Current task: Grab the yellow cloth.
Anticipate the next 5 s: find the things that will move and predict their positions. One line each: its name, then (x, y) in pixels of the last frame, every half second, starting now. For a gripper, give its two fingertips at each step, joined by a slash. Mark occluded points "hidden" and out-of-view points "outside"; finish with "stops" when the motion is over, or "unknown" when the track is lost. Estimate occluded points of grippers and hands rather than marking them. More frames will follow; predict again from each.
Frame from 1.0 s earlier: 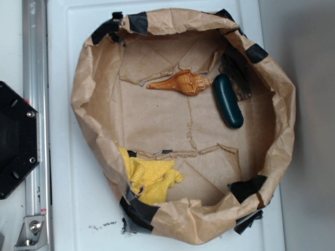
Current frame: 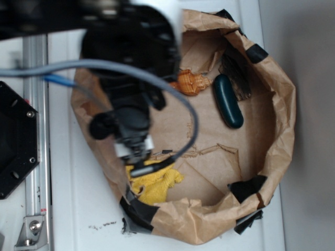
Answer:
yellow cloth: (149, 177) (149, 177) (148, 177) (146, 176) (147, 169) (154, 155) (157, 150) (159, 148) (161, 145) (158, 144) (157, 144)
robot gripper: (125, 98)/(134, 152) (142, 114)/(160, 161) (151, 147)/(164, 182) (150, 150)/(161, 177) (149, 150)/(155, 164) (150, 141)/(153, 151) (153, 137)/(155, 145) (156, 134)/(159, 142) (159, 130)/(162, 139) (153, 126)/(157, 136) (150, 127)/(154, 137)

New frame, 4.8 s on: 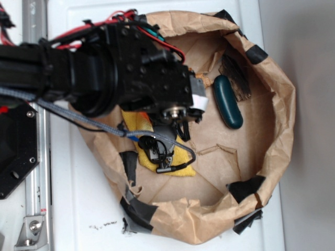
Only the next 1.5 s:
yellow cloth: (157, 143) (159, 143) (162, 136) (177, 129)
robot gripper: (149, 123)/(154, 135) (152, 129)/(155, 138) (153, 124)/(156, 133) (163, 113)/(166, 122)

